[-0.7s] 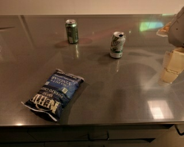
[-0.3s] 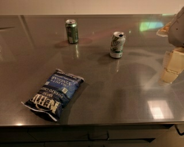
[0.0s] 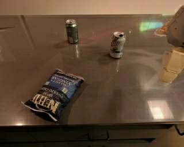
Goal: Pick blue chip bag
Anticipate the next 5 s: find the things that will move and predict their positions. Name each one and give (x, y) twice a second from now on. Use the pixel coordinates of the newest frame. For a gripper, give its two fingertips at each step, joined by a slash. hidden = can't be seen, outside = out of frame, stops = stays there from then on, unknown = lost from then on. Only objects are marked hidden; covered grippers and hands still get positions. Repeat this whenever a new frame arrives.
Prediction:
robot gripper with cream fingers: (155, 34)/(163, 85) (132, 39)/(149, 89) (106, 47)/(130, 95) (81, 57)/(110, 101) (58, 66)/(93, 105) (44, 69)/(81, 103) (40, 68)/(79, 98) (40, 68)/(81, 96) (43, 71)/(83, 96) (46, 75)/(82, 98) (50, 81)/(74, 96)

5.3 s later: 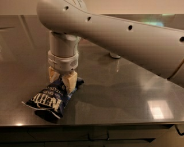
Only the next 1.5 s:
blue Kettle chip bag: (54, 94) (52, 81) (49, 68) (48, 60)
robot gripper with cream fingers: (53, 83)/(69, 93) (51, 69)/(67, 80) (50, 55)/(65, 67) (49, 45)/(64, 58)

